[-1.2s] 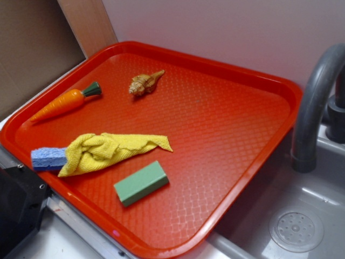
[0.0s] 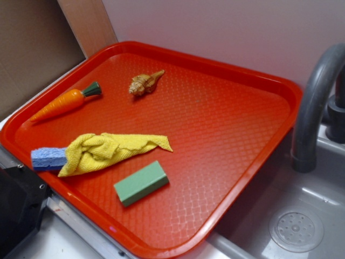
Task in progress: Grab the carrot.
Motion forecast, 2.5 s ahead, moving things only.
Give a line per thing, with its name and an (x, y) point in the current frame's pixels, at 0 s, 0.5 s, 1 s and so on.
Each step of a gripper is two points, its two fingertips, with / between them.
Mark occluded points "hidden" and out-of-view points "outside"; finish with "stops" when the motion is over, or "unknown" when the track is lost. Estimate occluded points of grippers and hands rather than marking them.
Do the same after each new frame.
robot's right gripper: outside outside/(10, 24) (31, 38)/(42, 49) (57, 68)/(69, 81) (72, 93)/(83, 108) (77, 100)/(84, 112)

